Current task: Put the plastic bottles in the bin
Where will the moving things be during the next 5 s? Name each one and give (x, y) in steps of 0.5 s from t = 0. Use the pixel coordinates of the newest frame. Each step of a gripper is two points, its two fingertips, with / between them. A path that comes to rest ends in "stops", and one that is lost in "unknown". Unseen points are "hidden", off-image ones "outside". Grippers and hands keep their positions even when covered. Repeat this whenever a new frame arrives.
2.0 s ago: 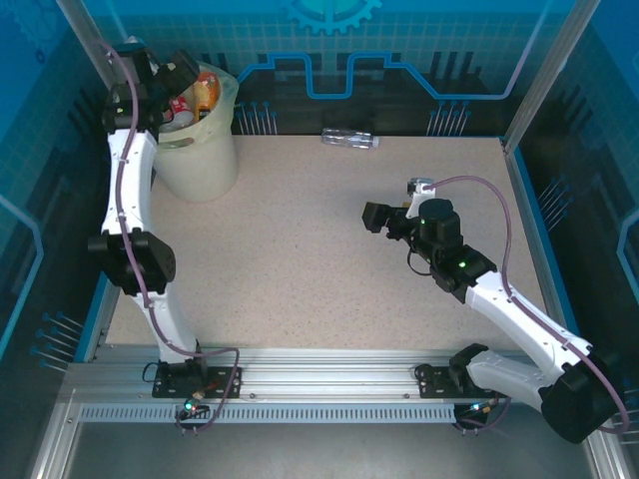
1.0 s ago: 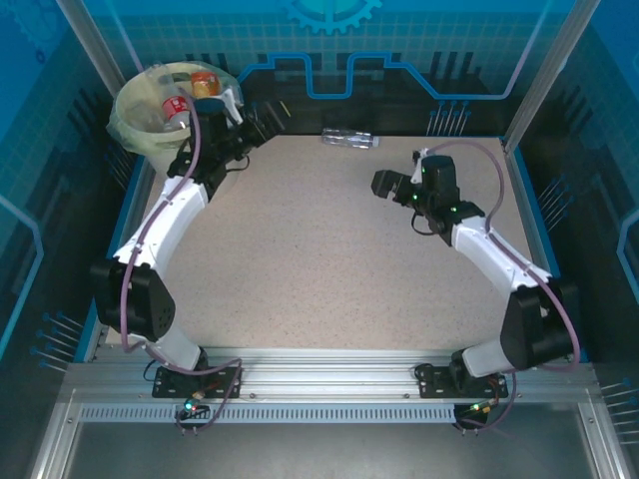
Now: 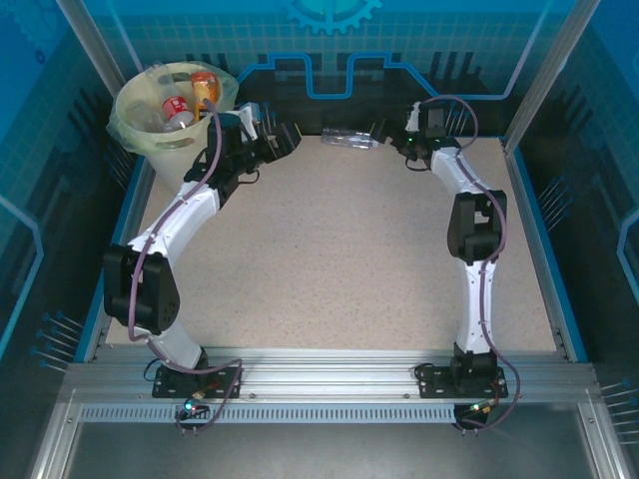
clear plastic bottle with white cap: (349, 139) (349, 139) (349, 139) (346, 139) (340, 139) (334, 139) (329, 134) (321, 143) (313, 148) (305, 150) (299, 148)
robot's left gripper: (272, 144)/(297, 133) (274, 149)/(299, 140) (275, 155)/(301, 146) (277, 161)/(303, 151) (277, 161)/(303, 152) (276, 161)/(302, 152) (274, 159)/(300, 149) (282, 159)/(306, 144) (280, 161)/(306, 147) (277, 167)/(302, 152) (274, 164)/(299, 148)
robot's right gripper: (374, 133)/(396, 145) (374, 131)/(394, 143) (374, 130)/(392, 143) (363, 131)/(380, 141) (346, 150)/(364, 151) (336, 145)/(360, 141) (331, 148)/(353, 143) (318, 164)/(334, 157) (306, 164)/(322, 155) (325, 148)/(340, 157) (319, 153)/(328, 160)

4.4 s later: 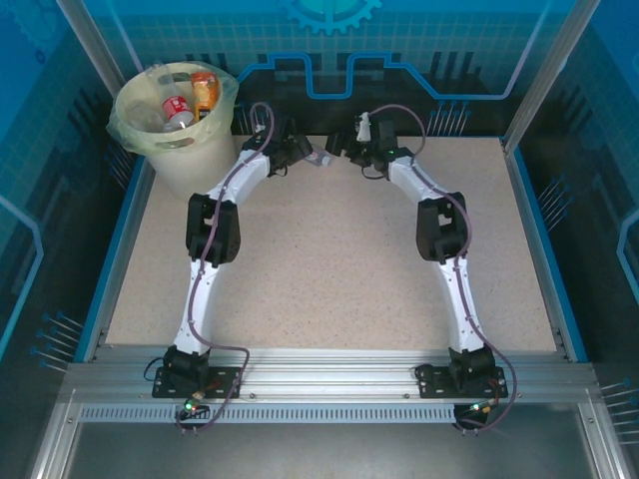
clear plastic bottle with white cap: (307, 151) (301, 148) (294, 148) (285, 159) (273, 170) (267, 172) (263, 173) (263, 142) (214, 95) (144, 67) (139, 96)
robot's left gripper: (277, 165)/(303, 150) (276, 165)/(301, 149) (272, 169)/(296, 153) (267, 164)/(292, 149) (257, 194)/(278, 185) (258, 192)/(275, 187) (259, 192)/(275, 187) (267, 182)/(284, 179) (223, 126)/(243, 121) (150, 104)/(168, 93) (142, 118)/(170, 96)
robot's right gripper: (325, 145)/(343, 153) (320, 153)/(329, 160) (317, 154)/(324, 160) (291, 176)/(296, 177) (274, 202)/(280, 202) (296, 208)/(314, 209) (328, 212)/(359, 209) (346, 209)/(379, 206) (349, 205)/(384, 202) (352, 217)/(386, 214) (355, 215)/(390, 214)

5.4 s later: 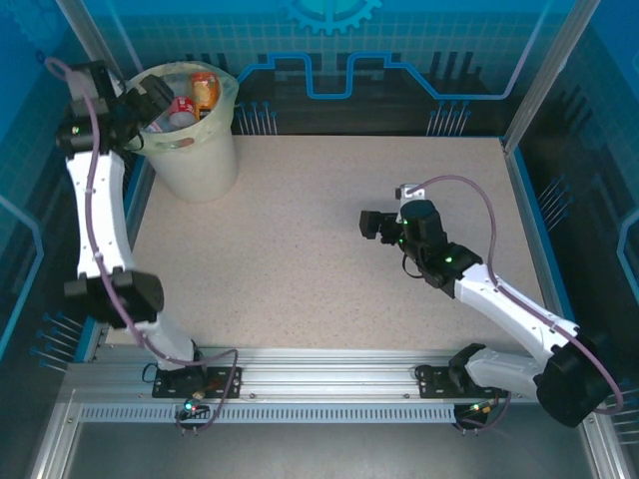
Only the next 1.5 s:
robot's left gripper: (133, 120)/(162, 93) (138, 170)/(162, 142) (156, 225)/(182, 202) (178, 239)/(207, 223)
robot's right gripper: (368, 213)/(404, 212) (425, 206)/(462, 216) (438, 224)/(474, 232) (422, 222)/(456, 222)

